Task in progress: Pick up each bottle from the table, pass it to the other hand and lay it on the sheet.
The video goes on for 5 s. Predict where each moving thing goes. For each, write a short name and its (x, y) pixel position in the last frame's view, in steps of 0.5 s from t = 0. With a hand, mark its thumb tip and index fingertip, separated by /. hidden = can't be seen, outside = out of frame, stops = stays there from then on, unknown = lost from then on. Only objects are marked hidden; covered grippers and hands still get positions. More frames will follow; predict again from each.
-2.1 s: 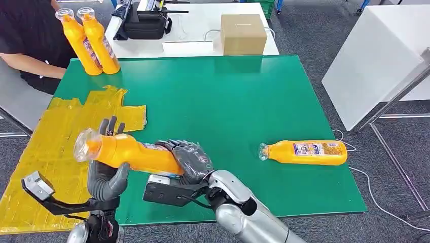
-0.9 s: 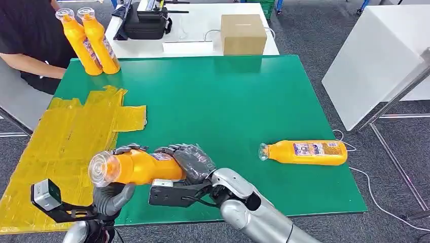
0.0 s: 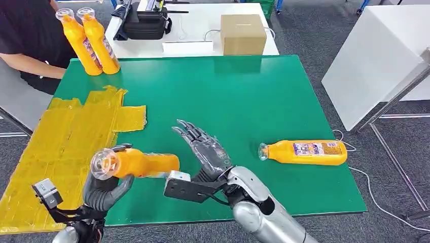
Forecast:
orange juice bottle: (135, 164) (89, 144) (93, 151) (96, 159) (96, 162) (94, 175) (102, 162) (92, 123) (76, 80) (65, 45) (73, 44)
orange juice bottle: (81, 44) (81, 44) (81, 44) (81, 44) (81, 44) (81, 44) (81, 44) (81, 44) (82, 44) (84, 44) (91, 43)
orange juice bottle: (100, 42) (100, 42) (100, 42) (100, 42) (100, 42) (100, 42) (100, 42) (101, 42) (101, 42) (103, 42) (111, 42)
left robot hand: (130, 177)/(112, 149) (115, 160)/(98, 129) (121, 168)/(106, 134) (128, 177)/(115, 140) (127, 179)/(115, 141) (108, 157)/(88, 130) (92, 147)/(69, 123) (67, 157)/(57, 123) (39, 171)/(44, 125) (20, 181)/(37, 124) (31, 172)/(50, 117)
right robot hand: (171, 175)/(172, 128) (181, 165)/(185, 125) (182, 166)/(185, 126) (183, 167)/(186, 127) (184, 169)/(187, 129) (192, 173)/(195, 134) (197, 175)/(200, 136) outside outside outside (369, 179)/(385, 149)
person's hand: outside outside outside outside (56, 38)/(69, 41) (68, 106)/(69, 118) (50, 137)/(86, 133) (50, 115)/(85, 113) (57, 84)/(79, 88) (64, 59)/(74, 69) (69, 58)/(75, 69)

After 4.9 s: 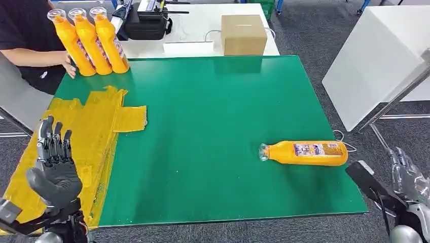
orange juice bottle: (305, 152) (305, 152) (305, 152) (305, 152) (303, 150) (291, 140) (277, 128) (263, 116) (219, 115) (166, 116) (141, 128)
left robot hand: (30, 173)/(50, 117) (32, 172)/(52, 117) (33, 167)/(54, 115) (33, 164)/(55, 114) (32, 162)/(56, 112) (37, 162)/(60, 115) (44, 163)/(65, 119) (51, 164)/(70, 123) (86, 168)/(87, 122) (128, 172)/(108, 120) (128, 172)/(98, 130)
right robot hand: (374, 180)/(390, 150) (352, 175)/(366, 144) (334, 164)/(347, 133) (326, 160)/(335, 131) (319, 157)/(325, 128) (304, 152)/(310, 125) (287, 146)/(294, 121) (269, 141)/(277, 117) (231, 141)/(238, 115) (187, 143)/(192, 112) (165, 150)/(168, 121)

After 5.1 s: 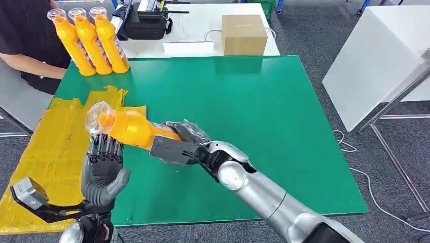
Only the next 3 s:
orange juice bottle: (137, 130) (114, 161) (112, 163) (110, 166) (101, 168) (88, 170) (77, 172)
left robot hand: (126, 171)/(95, 133) (122, 172)/(95, 120) (120, 174)/(92, 130) (119, 175)/(90, 140) (116, 177)/(95, 147) (112, 179)/(105, 151) (110, 181)/(112, 155)
right robot hand: (161, 152)/(165, 124) (144, 171)/(145, 144) (143, 172)/(144, 146) (143, 174)/(143, 148) (157, 166)/(156, 138) (181, 152)/(177, 119) (200, 141)/(195, 103)

